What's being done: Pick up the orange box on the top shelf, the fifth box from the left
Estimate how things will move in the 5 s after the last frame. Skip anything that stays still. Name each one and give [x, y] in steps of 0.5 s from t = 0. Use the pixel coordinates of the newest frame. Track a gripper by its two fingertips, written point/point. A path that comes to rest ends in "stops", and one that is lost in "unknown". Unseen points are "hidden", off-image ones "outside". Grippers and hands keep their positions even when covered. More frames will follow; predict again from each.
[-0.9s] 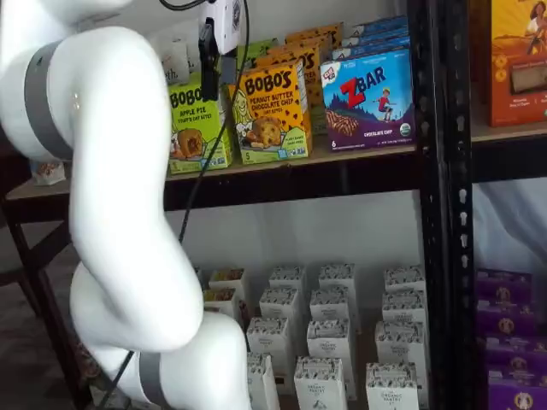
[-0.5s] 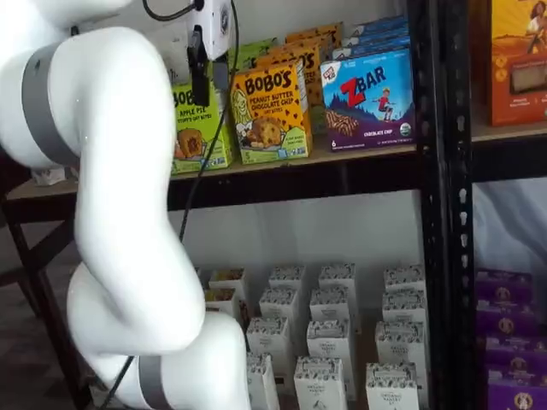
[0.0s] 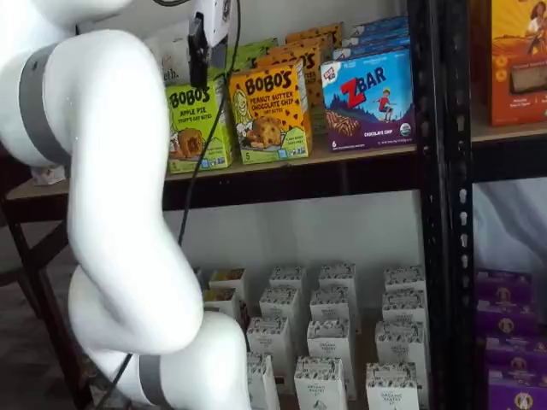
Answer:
gripper: [199, 83]/[217, 64] [218, 72]/[235, 48] [243, 79]/[257, 50] [257, 93]/[269, 70] [257, 99]/[269, 78] [258, 98]/[266, 82] [258, 97]/[265, 85] [258, 97]/[264, 85] [258, 97]/[264, 85] [259, 97]/[263, 90] [256, 95]/[260, 87]

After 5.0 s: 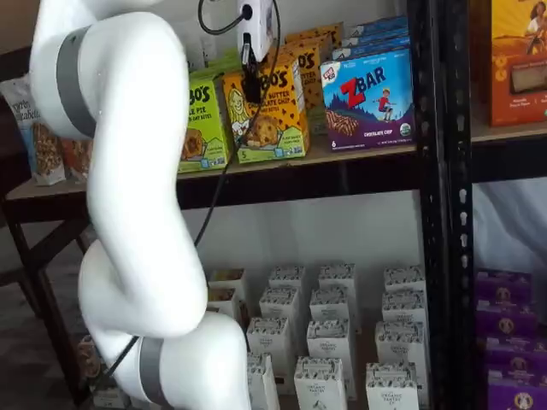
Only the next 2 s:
orange Bobo's oat bites box: [267, 109] [257, 108] [248, 126] [238, 143] [229, 161]
gripper: [256, 95]/[260, 87] [245, 92]/[250, 85] [235, 104]/[241, 97] [223, 122]/[229, 114] [213, 145]/[220, 136]

